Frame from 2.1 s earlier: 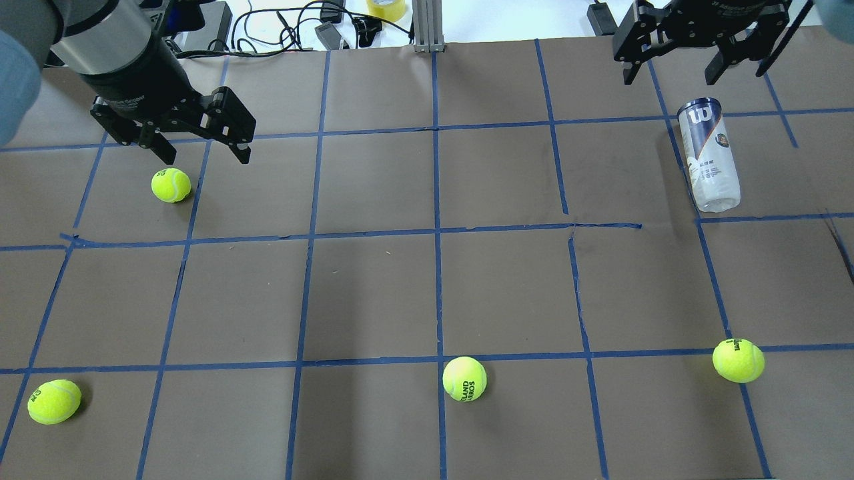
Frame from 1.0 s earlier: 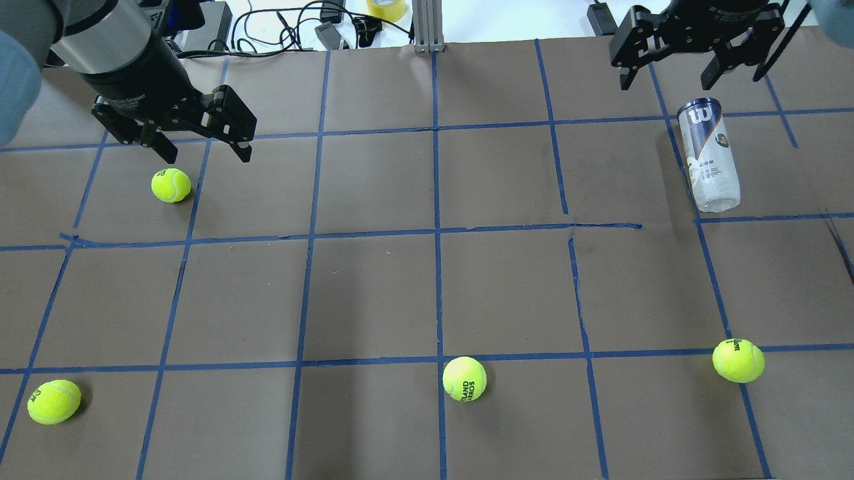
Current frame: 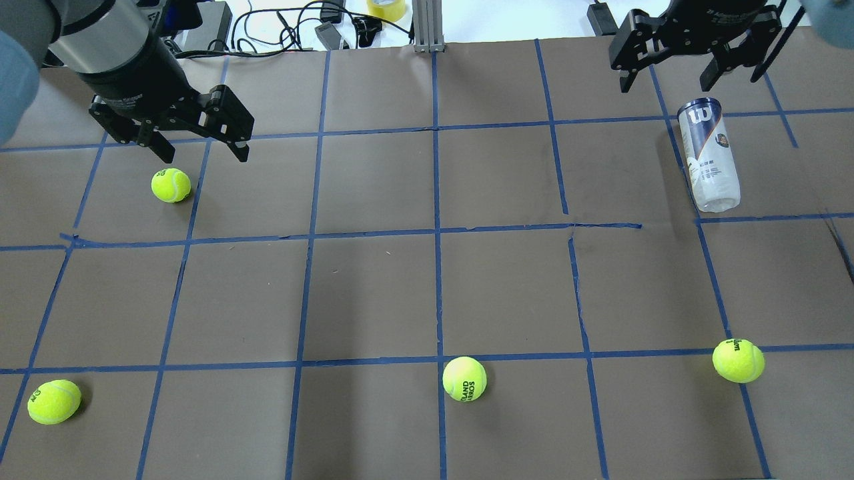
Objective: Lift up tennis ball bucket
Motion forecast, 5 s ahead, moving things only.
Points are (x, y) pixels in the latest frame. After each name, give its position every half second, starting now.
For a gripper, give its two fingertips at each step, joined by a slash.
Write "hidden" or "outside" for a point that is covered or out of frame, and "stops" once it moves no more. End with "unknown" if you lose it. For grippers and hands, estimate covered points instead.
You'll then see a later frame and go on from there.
white and navy tennis ball can: (709, 155) (709, 155) (709, 155) (709, 155) (708, 155) (706, 153) (703, 146) (700, 140) (661, 135) (547, 131) (467, 133)
robot's left gripper: (176, 159)/(244, 156) (174, 158)/(242, 156) (174, 159)/(242, 156) (177, 157)/(244, 155) (178, 156)/(245, 154) (178, 156)/(245, 154) (178, 156)/(245, 154) (178, 156)/(245, 154) (152, 155)/(219, 149) (139, 153)/(208, 146) (134, 150)/(202, 143)
robot's right gripper: (626, 86)/(700, 85) (623, 95)/(694, 94) (661, 106)/(722, 111) (685, 128)/(738, 132) (683, 143)/(732, 144) (686, 157)/(734, 155) (690, 162)/(728, 159) (694, 158)/(728, 154) (655, 141)/(688, 131) (546, 138)/(568, 117) (453, 153)/(460, 122)

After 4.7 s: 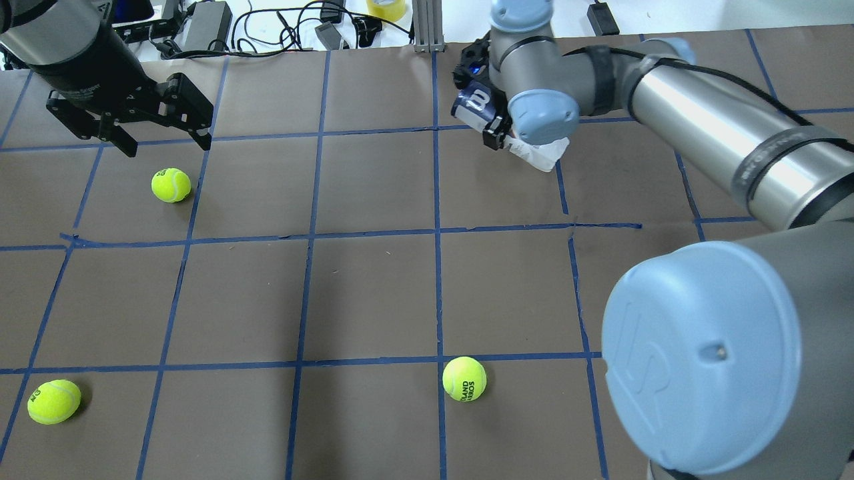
white and navy tennis ball can: (510, 129) (446, 135) (410, 147) (389, 162) (382, 167) stops
robot's left gripper: (138, 152)/(207, 146) (131, 150)/(199, 142) (118, 147)/(185, 139) (115, 148)/(180, 140) (116, 148)/(181, 139) (125, 148)/(189, 138) (171, 138)/(225, 120) (233, 147)/(274, 122) (272, 165)/(305, 138) (300, 171)/(326, 141) (319, 173)/(342, 142)
robot's right gripper: (505, 143)/(524, 117) (439, 154)/(441, 122) (398, 168)/(393, 136) (390, 180)/(385, 146) (382, 180)/(375, 138) (401, 131)/(396, 83) (479, 75)/(490, 20) (522, 79)/(560, 27) (530, 102)/(594, 72) (545, 114)/(617, 98) (575, 100)/(650, 97)

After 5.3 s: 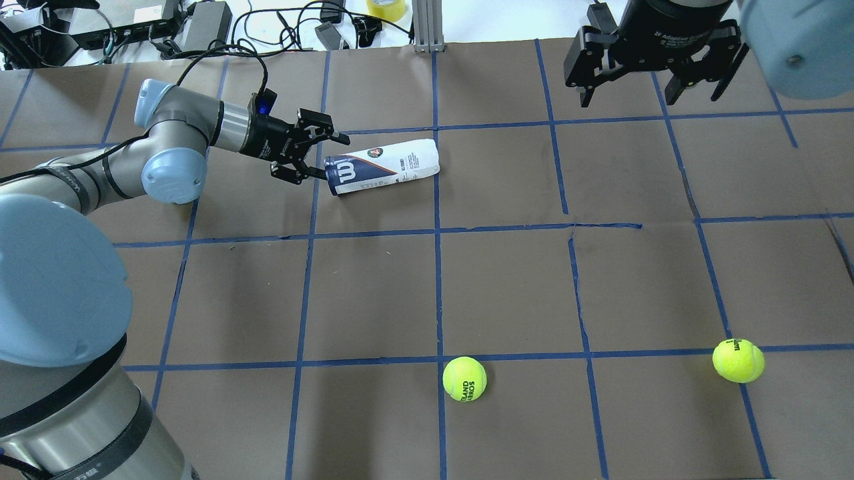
white and navy tennis ball can: (382, 167) (382, 167) (382, 160) (366, 144) (353, 135) (345, 134) (348, 140) stops
robot's left gripper: (328, 174)/(348, 142) (342, 177)/(361, 149) (354, 162)/(358, 156) (340, 117)/(341, 117) (340, 98)/(340, 98) (349, 103)/(349, 103) (358, 121)/(358, 121) (343, 130)/(376, 125) (323, 109)/(379, 101) (273, 91)/(336, 84) (201, 114)/(268, 110)

